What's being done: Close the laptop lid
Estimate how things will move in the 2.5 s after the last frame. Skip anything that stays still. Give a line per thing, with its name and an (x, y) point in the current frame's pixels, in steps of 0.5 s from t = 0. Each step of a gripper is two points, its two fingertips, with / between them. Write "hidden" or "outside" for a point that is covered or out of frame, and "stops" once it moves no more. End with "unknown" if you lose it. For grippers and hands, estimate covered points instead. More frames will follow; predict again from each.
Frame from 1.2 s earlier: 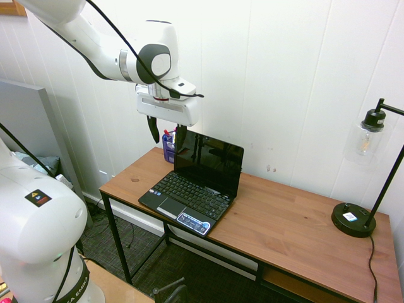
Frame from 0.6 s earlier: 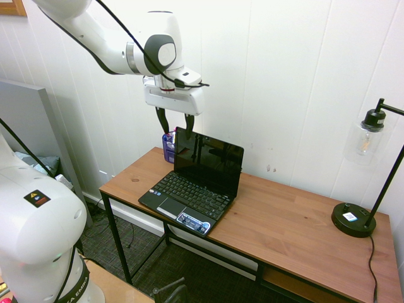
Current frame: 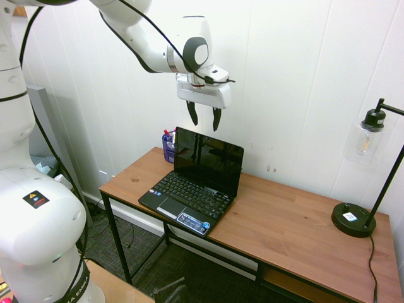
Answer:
gripper: (215, 129)/(198, 123) (225, 139)/(209, 133) (221, 140)/(211, 136) (216, 139)/(212, 137) (212, 143)/(212, 143) (206, 146)/(205, 146)

